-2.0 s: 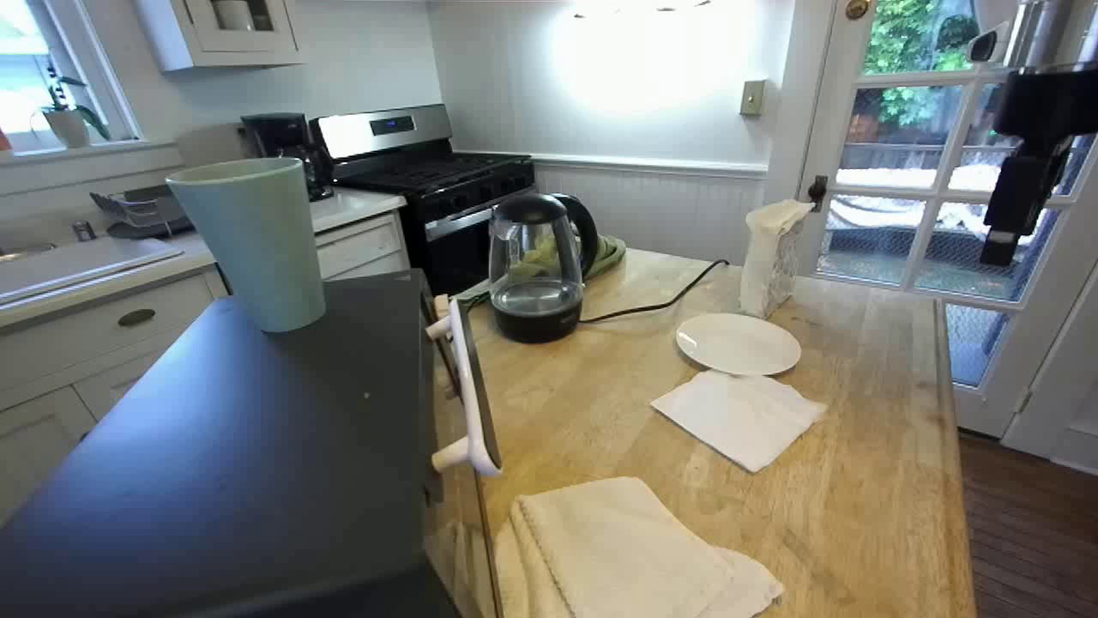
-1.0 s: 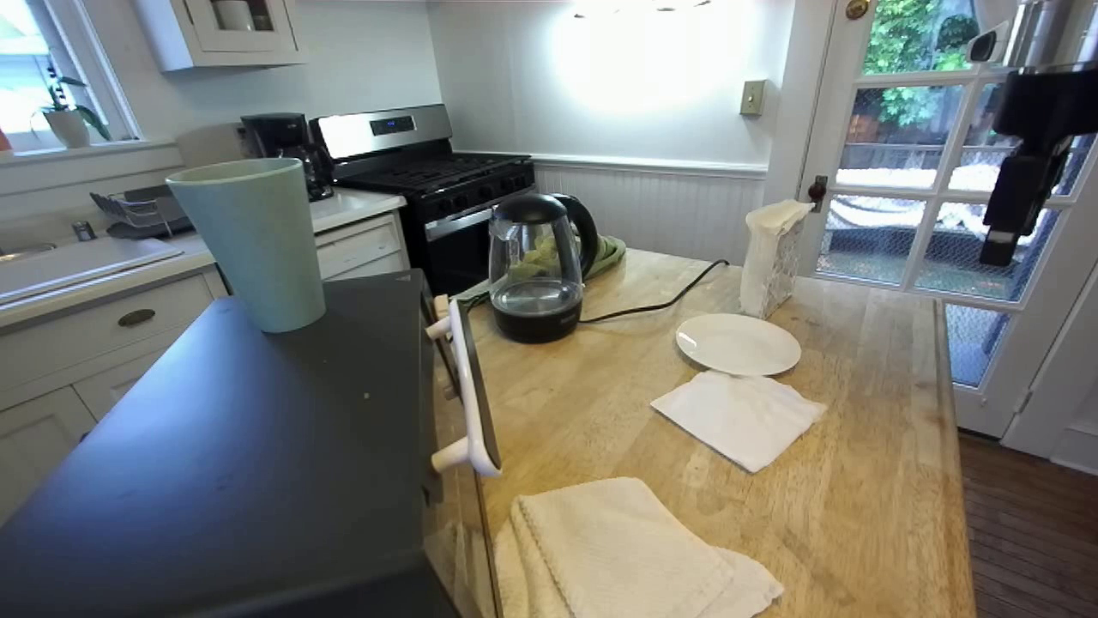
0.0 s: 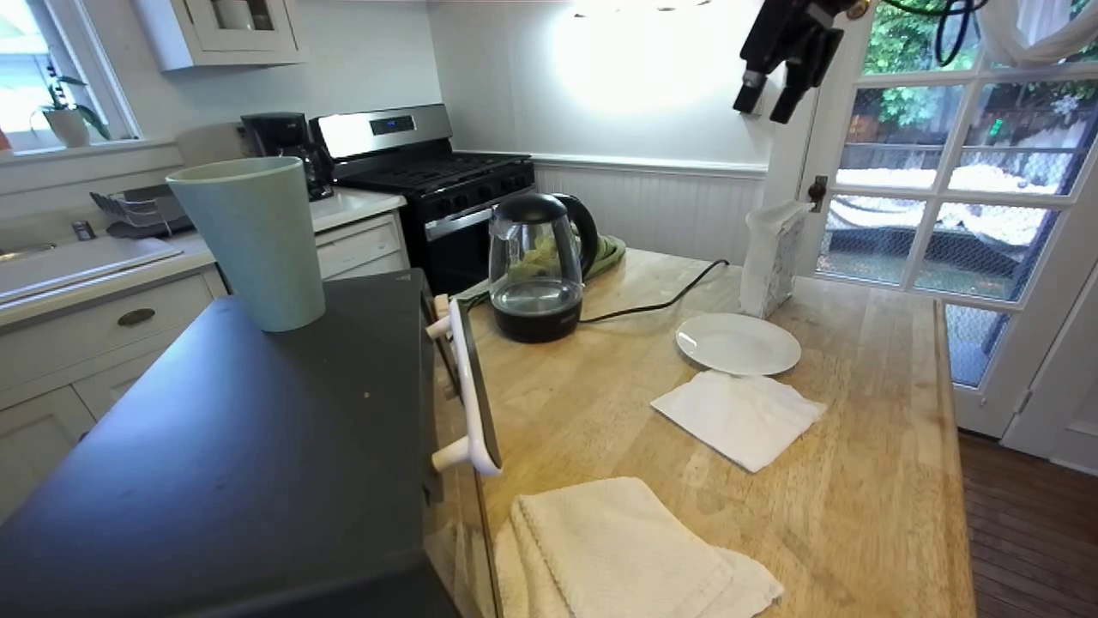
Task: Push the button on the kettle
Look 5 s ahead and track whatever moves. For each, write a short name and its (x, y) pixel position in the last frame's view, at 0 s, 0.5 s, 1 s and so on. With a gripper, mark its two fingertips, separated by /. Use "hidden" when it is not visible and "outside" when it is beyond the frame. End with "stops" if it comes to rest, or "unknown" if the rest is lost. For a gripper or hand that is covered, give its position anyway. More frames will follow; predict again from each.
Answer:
gripper: (781, 122)/(747, 114) (702, 138)/(662, 121) (701, 137)/(661, 119) (670, 145)/(629, 128) (617, 163)/(594, 154) (586, 175)/(585, 175) (576, 187)/(575, 187) (573, 192)/(572, 192) stops

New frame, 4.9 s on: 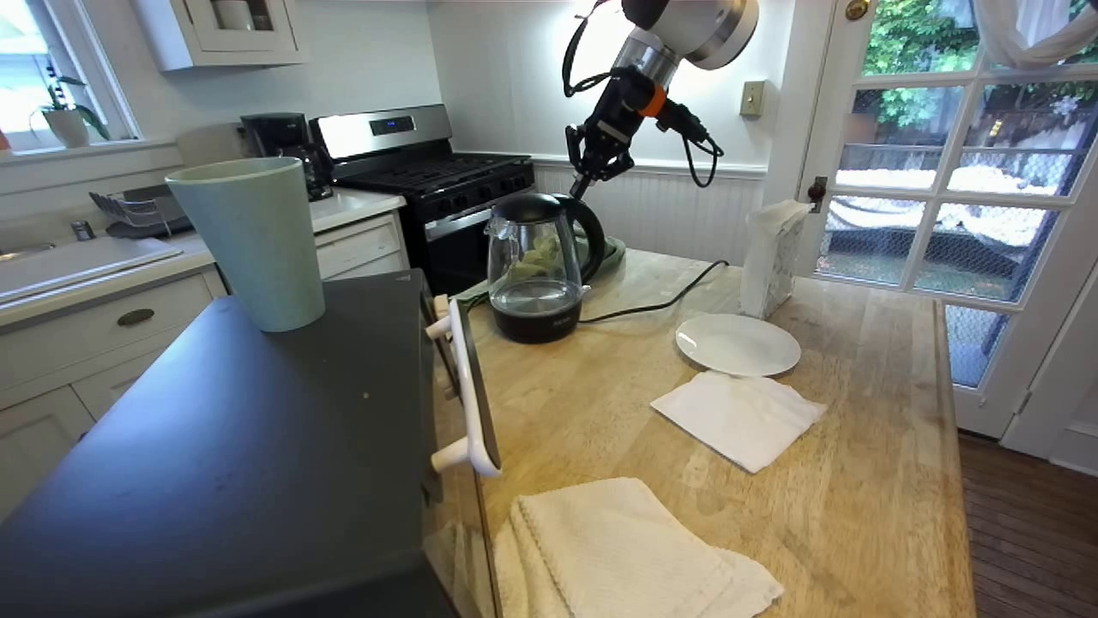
gripper: (576, 197)/(576, 197) (571, 201)/(570, 201) (573, 202)/(572, 202) (575, 202)/(574, 201) (597, 210)/(597, 210) (598, 204)/(598, 203) (580, 193)/(580, 193) stops

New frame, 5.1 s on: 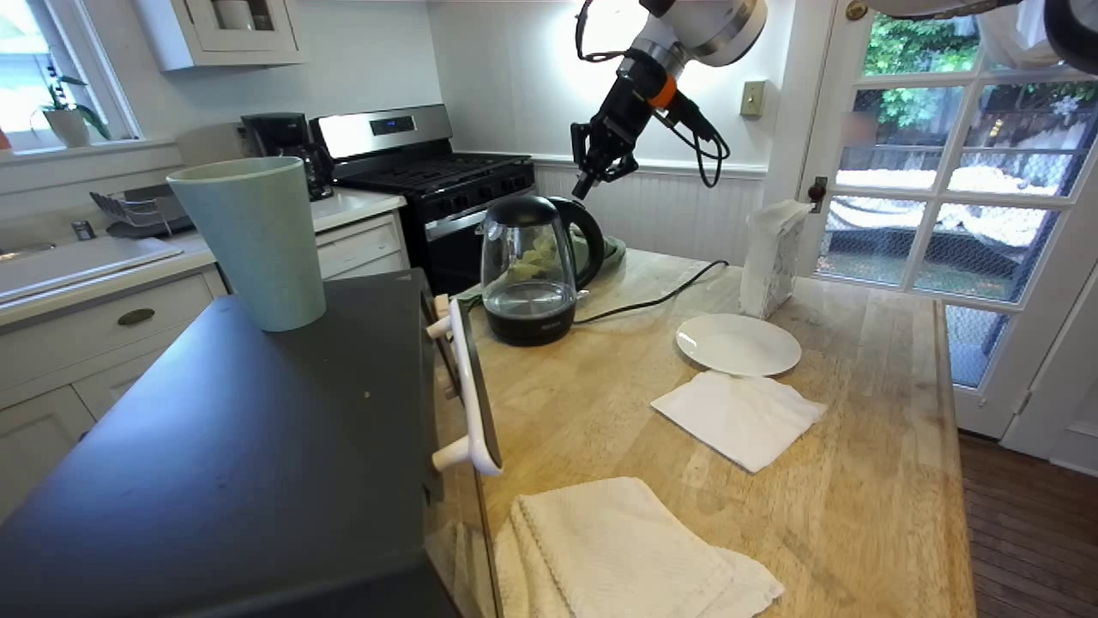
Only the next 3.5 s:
gripper: (579, 199)/(579, 199) (577, 202)/(577, 202) (575, 207)/(574, 207) (573, 226)/(572, 226) (580, 269)/(579, 269) (601, 256)/(601, 256) (630, 210)/(629, 209) (673, 134)/(655, 120)

